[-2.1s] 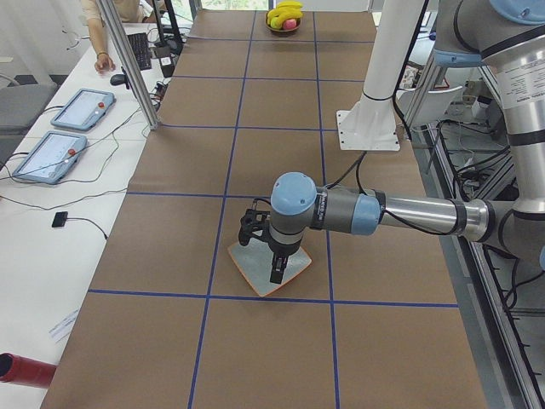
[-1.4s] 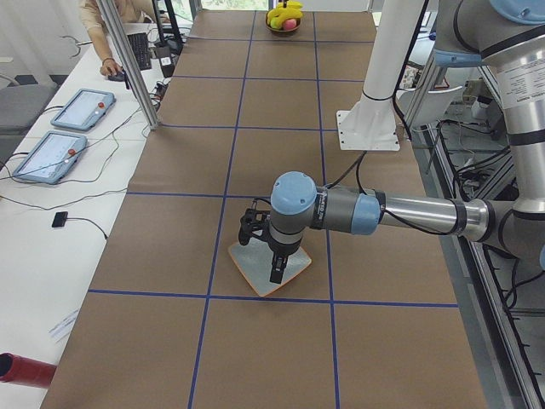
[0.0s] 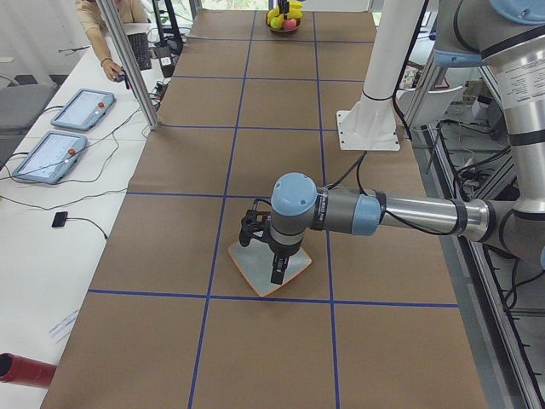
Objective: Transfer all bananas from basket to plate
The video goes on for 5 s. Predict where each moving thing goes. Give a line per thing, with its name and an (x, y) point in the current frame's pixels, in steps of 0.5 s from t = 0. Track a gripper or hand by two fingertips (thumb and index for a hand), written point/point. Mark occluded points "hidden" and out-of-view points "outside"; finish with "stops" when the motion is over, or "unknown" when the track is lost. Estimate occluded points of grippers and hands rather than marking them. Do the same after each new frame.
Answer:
yellow banana: (285, 14) (284, 13) (283, 11) (281, 10) (270, 7) (257, 10) (253, 25) (256, 43) (258, 56) (259, 62) (260, 68)
hand on the left: (122, 73)/(116, 80) (121, 73)/(115, 80) (121, 73)/(115, 81) (121, 73)/(114, 81) (121, 73)/(114, 80) (121, 57)/(122, 62) (127, 43)/(133, 46) (135, 38)/(141, 41) (137, 37)/(143, 40) (129, 40)/(135, 43) (121, 44)/(127, 47)
robot's left gripper: (276, 279)/(283, 249) (277, 279)/(284, 250) (277, 279)/(284, 250) (273, 275)/(281, 246) (242, 246)/(256, 219) (217, 214)/(237, 192) (226, 178)/(243, 156) (237, 130)/(249, 106) (256, 107)/(267, 85) (273, 93)/(285, 72) (282, 88)/(295, 67)
robot's right gripper: (285, 19)/(281, 15) (285, 20)/(282, 18) (283, 19)/(281, 16) (276, 11)/(274, 9) (265, 6)/(265, 3) (249, 10)/(250, 9) (238, 22)/(240, 22) (240, 41)/(242, 42) (247, 56)/(249, 58) (249, 62)/(252, 65) (253, 66)/(256, 69)

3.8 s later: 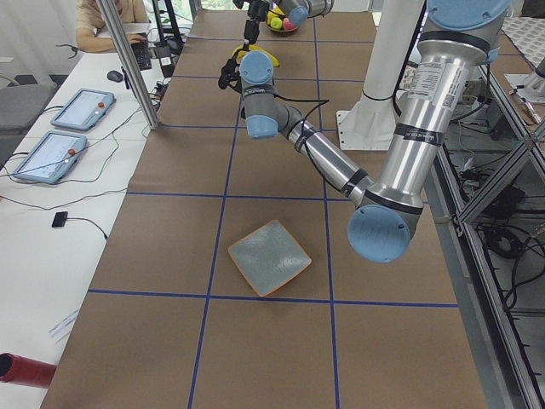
yellow banana: (258, 54) (259, 60) (259, 66) (261, 69) (264, 70) (267, 71) (266, 117) (265, 166) (264, 200) (263, 227) (263, 253)
hand on the left: (140, 36)/(146, 38) (132, 39)/(138, 42) (124, 42)/(130, 46) (119, 49)/(123, 53) (119, 60)/(118, 66) (119, 71)/(114, 78) (117, 67)/(112, 73) (114, 60)/(110, 67) (115, 58)/(113, 64) (118, 57)/(118, 63) (121, 56)/(124, 62)
robot's left gripper: (248, 113)/(259, 90) (269, 97)/(281, 75) (280, 90)/(292, 69) (283, 87)/(296, 66) (285, 82)/(292, 71) (286, 81)/(291, 73) (283, 114)/(286, 105) (285, 172)/(288, 163) (286, 229)/(289, 220) (281, 262)/(285, 253) (271, 274)/(281, 259)
robot's right gripper: (245, 51)/(247, 53) (249, 61)/(251, 63) (251, 64)/(254, 67) (256, 68)/(259, 72) (260, 65)/(262, 69) (257, 54)/(261, 63) (247, 53)/(251, 56) (246, 46)/(249, 45) (250, 29)/(251, 26) (257, 20)/(255, 16) (262, 17)/(259, 12)

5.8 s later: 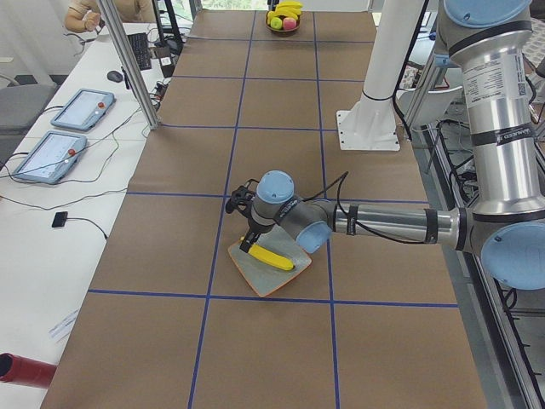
hand on the left: (99, 17)/(96, 25) outside outside outside outside (130, 20)/(127, 27) outside outside outside outside outside
robot's left gripper: (247, 248)/(261, 227) (243, 243)/(258, 222) (241, 239)/(257, 219) (241, 234)/(257, 214) (240, 231)/(257, 212) (239, 228)/(257, 209) (238, 226)/(256, 207) stops
robot's right gripper: (272, 11)/(268, 6) (271, 3)/outside (277, 4)/outside (278, 3)/outside (278, 3)/outside (277, 6)/outside (279, 10)/(281, 4) (283, 11)/(284, 7) (278, 8)/(279, 4) outside outside

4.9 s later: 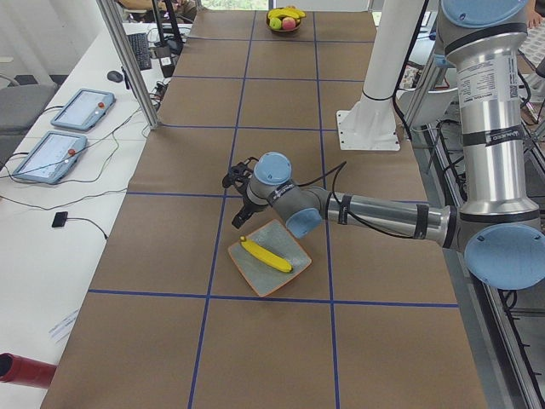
yellow banana: hidden hidden (241, 7) (237, 26) (234, 45) (244, 55) (251, 63) (254, 67) (257, 68) (261, 69) (260, 79)
hand on the right: (536, 10)/(541, 15) (527, 16)/(533, 22) (521, 20)/(527, 27) stops
robot's left gripper: (239, 223)/(256, 205) (229, 206)/(246, 187) (224, 167)/(236, 145) (237, 119)/(245, 96) (253, 96)/(261, 73) (268, 90)/(277, 68) (274, 87)/(283, 65) (276, 85)/(285, 63) (276, 84)/(286, 62) (283, 78)/(287, 69) (288, 78)/(292, 69)
robot's right gripper: outside outside (220, 8)/(223, 7) (213, 33)/(216, 33) (230, 50)/(232, 51) (246, 63)/(246, 65) (249, 68)/(251, 70) (251, 71)/(254, 73) (255, 72)/(258, 74) (256, 73)/(258, 75) (254, 68)/(257, 72)

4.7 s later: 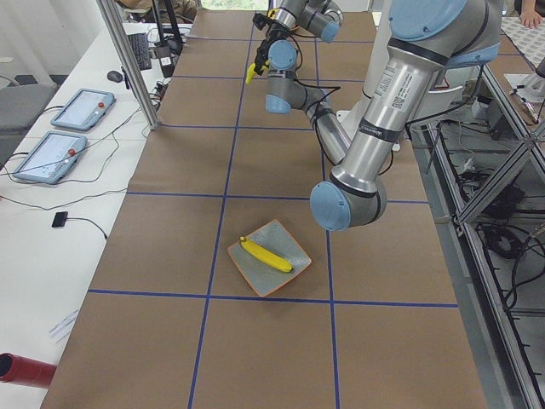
yellow banana: (262, 69) (259, 84) (256, 98) (257, 137) (259, 184) (262, 223) (267, 227) (271, 235) (274, 245) (276, 251) (276, 251)
robot's left gripper: (286, 77)/(290, 69) (288, 79)/(292, 71) (283, 100)/(286, 91) (270, 143)/(274, 134) (275, 200)/(281, 192) (276, 246)/(283, 240) (279, 251)/(287, 246) (283, 253)/(293, 249) (276, 258)/(298, 249) (255, 237)/(277, 226) (247, 226)/(269, 213)
robot's right gripper: (256, 73)/(258, 75) (254, 63)/(258, 69) (249, 56)/(253, 59) (241, 47)/(245, 46) (238, 33)/(240, 28) (241, 21)/(241, 14) (241, 20)/(241, 13) (240, 19)/(240, 12) (240, 19)/(241, 12) (246, 11)/(245, 5) (260, 4)/outside

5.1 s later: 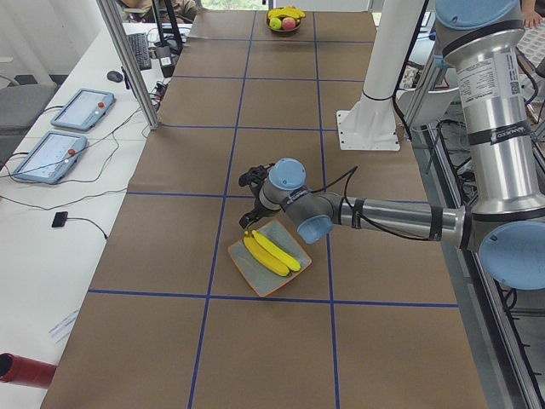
yellow banana: (284, 12) (284, 12) (284, 12) (284, 12) (284, 11) (283, 11) (281, 10) (274, 8) (262, 5) (253, 6) (248, 19)
robot's left gripper: (246, 226)/(268, 213) (245, 225)/(267, 212) (244, 223)/(266, 210) (243, 219)/(265, 207) (241, 217)/(264, 205) (240, 219)/(262, 207) (240, 222)/(262, 210) (240, 225)/(262, 212) (237, 221)/(258, 207) (227, 197)/(243, 179) (228, 154)/(238, 133)
robot's right gripper: (263, 4)/outside (273, 7)/outside (275, 9)/outside (280, 14)/(278, 4) (284, 17)/(282, 7) (280, 17)/(279, 12) (279, 16)/(277, 11) (277, 10)/(276, 5) (267, 7)/(265, 1) (248, 10)/(247, 6) (238, 25)/(238, 22)

